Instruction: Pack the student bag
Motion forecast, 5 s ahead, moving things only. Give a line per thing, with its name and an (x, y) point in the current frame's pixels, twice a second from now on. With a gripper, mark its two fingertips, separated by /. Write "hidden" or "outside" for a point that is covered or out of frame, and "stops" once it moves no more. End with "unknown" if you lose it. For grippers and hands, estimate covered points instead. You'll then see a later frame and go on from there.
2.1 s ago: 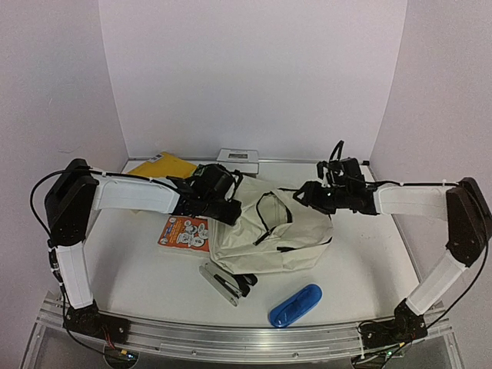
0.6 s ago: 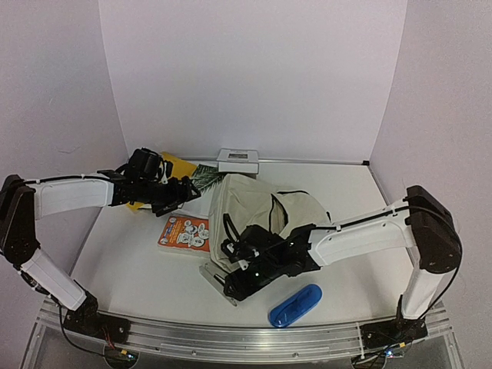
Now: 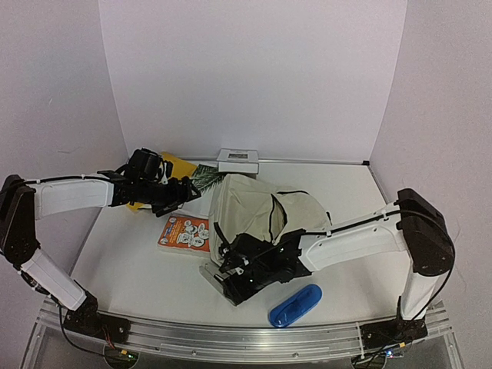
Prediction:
grey and black stapler: (223, 282) (222, 281) (218, 279) (216, 278) (216, 278) (216, 278) (215, 277) (217, 275) (218, 269) (216, 264) (216, 262)
robot's left gripper: (177, 207)/(200, 195) (178, 207)/(200, 195) (177, 211)/(199, 200) (180, 205)/(201, 194) (180, 208)/(201, 197) (179, 209)/(200, 198) (173, 210)/(195, 198) (157, 216)/(179, 201) (170, 236)/(188, 221) (194, 252)/(209, 239) (207, 246)/(214, 238)
robot's right gripper: (226, 294)/(246, 281) (226, 295)/(242, 284) (222, 290)/(234, 282) (217, 275)/(225, 271) (204, 280)/(220, 268) (205, 275)/(219, 263) (204, 276)/(215, 267) (204, 272)/(213, 265) (209, 263)/(219, 257) (208, 260)/(218, 254) (207, 253)/(217, 247)

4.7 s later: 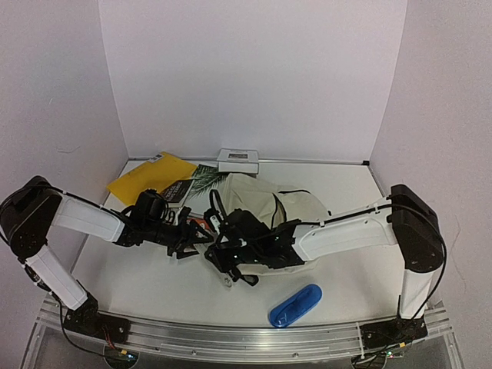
grey and black stapler: (216, 263) (215, 261) (214, 253) (212, 242) (213, 237) (216, 235) (242, 212) (280, 194) (322, 180) (323, 182) (324, 185)
robot's left gripper: (202, 250)/(213, 239) (209, 244)/(214, 238) (206, 230)/(211, 225) (209, 211)/(212, 209) (215, 209)/(217, 207) (217, 206)/(218, 204) (211, 202)/(221, 197) (200, 191)/(224, 185) (249, 208)/(266, 211) (263, 219)/(276, 222) (263, 218)/(275, 222)
robot's right gripper: (208, 254)/(218, 249) (208, 252)/(218, 247) (207, 207)/(238, 198) (219, 228)/(235, 221) (219, 243)/(232, 240) (217, 247)/(223, 246) (230, 239)/(234, 239) (289, 198)/(295, 200) (320, 191)/(326, 193) (321, 196)/(327, 198) (321, 199)/(328, 201)

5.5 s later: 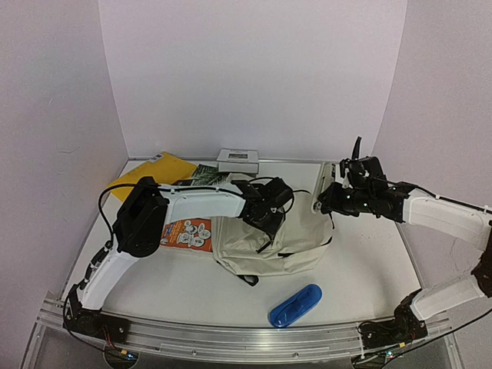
cream backpack: (266, 228) (266, 226) (265, 228) (263, 229) (263, 233) (263, 237) (261, 238) stops
grey and black stapler: (324, 188) (306, 191) (288, 195) (279, 205) (274, 215) (269, 222) (265, 224) (262, 227) stops
robot's left gripper: (265, 223)/(267, 224) (259, 212)/(260, 213) (259, 210)/(260, 210) (258, 208)/(259, 209) (257, 213)/(257, 213) (256, 216)/(256, 216) (258, 220)/(259, 220) stops
robot's right gripper: (321, 198)/(328, 201) (304, 200)/(310, 202) (284, 210)/(289, 213) (274, 213)/(280, 216) (273, 228)/(278, 232) (270, 235)/(275, 240) (262, 239)/(267, 243) (259, 230)/(268, 236) (269, 218)/(282, 224) (268, 234)/(276, 237) (261, 236)/(266, 239)

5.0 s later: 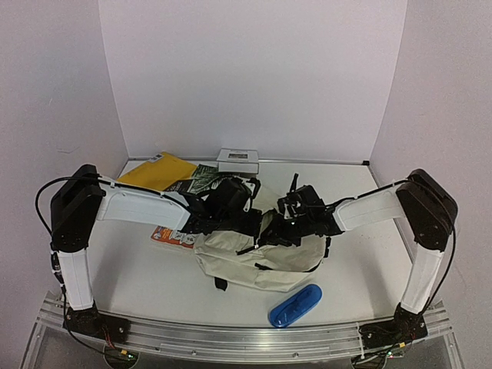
blue glasses case: (295, 306) (295, 306) (295, 306) (295, 306) (295, 306) (292, 305) (288, 304) (285, 302) (292, 297) (294, 281) (292, 224)
robot's left gripper: (258, 221)/(258, 221) (256, 220)/(257, 220) (255, 218)/(256, 219) (240, 208)/(263, 213) (225, 207)/(253, 209) (224, 212)/(251, 213) (225, 213)/(251, 214) (223, 214)/(250, 214) (224, 214)/(250, 215) (227, 212)/(253, 213) (236, 214)/(257, 216)
robot's right gripper: (262, 236)/(267, 238) (248, 222)/(253, 225) (258, 220)/(266, 224) (295, 239)/(312, 248) (309, 278)/(334, 292) (300, 290)/(326, 305) (280, 288)/(308, 299) (281, 286)/(302, 291) (294, 283)/(313, 289) (294, 269)/(312, 273) (290, 207)/(308, 211)

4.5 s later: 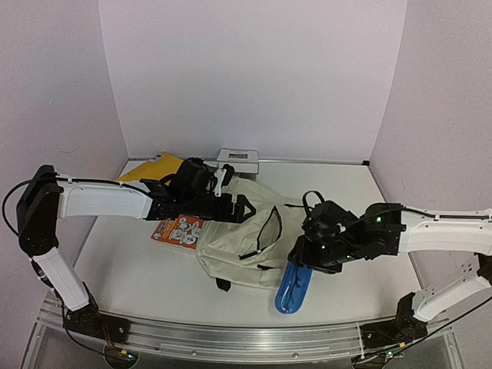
blue glasses case: (294, 282) (292, 226) (274, 210) (267, 205) (270, 199) (264, 190) (265, 180) (266, 180) (267, 180) (275, 189) (284, 198)
robot's left gripper: (229, 212)/(254, 212) (239, 214)/(259, 216) (254, 224)/(272, 225) (262, 222)/(270, 223) (267, 215)/(274, 214) (264, 207)/(269, 204) (266, 199)/(268, 195) (267, 199)/(268, 196) (268, 199)/(269, 196) (263, 204)/(270, 198) (235, 213)/(260, 214)
robot's right gripper: (291, 259)/(309, 264) (288, 201)/(306, 206) (263, 184)/(280, 189) (259, 183)/(278, 188) (262, 173)/(289, 184) (274, 155)/(288, 170) (272, 165)/(280, 179) (268, 164)/(270, 177) (266, 171)/(267, 179) (268, 169)/(269, 176) (287, 177)/(290, 184)

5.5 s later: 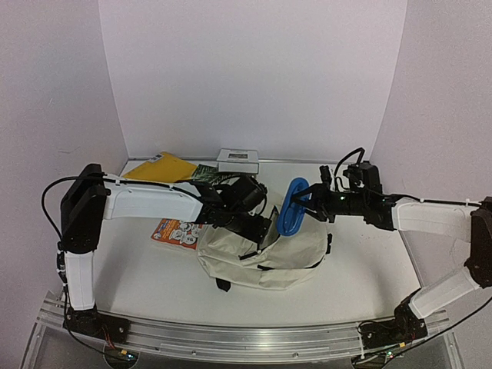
blue glasses case: (293, 207) (291, 220) (286, 226) (279, 230) (273, 235) (263, 238) (259, 233) (256, 225) (253, 222) stops
robot's left gripper: (241, 223)/(265, 233) (247, 219)/(267, 231) (253, 221)/(266, 231) (259, 226)/(259, 226) (257, 220)/(257, 221) (256, 222)/(257, 222) (252, 225)/(252, 225) (250, 220)/(251, 220) (249, 217)/(249, 217) stops
robot's right gripper: (293, 199)/(298, 206) (290, 213)/(296, 220) (288, 219)/(294, 226) (285, 224)/(291, 232) (269, 229)/(275, 236) (258, 237)/(264, 244) (255, 225)/(261, 232) (256, 214)/(261, 222) (247, 209)/(253, 221) (256, 202)/(268, 214) (253, 221)/(260, 227)

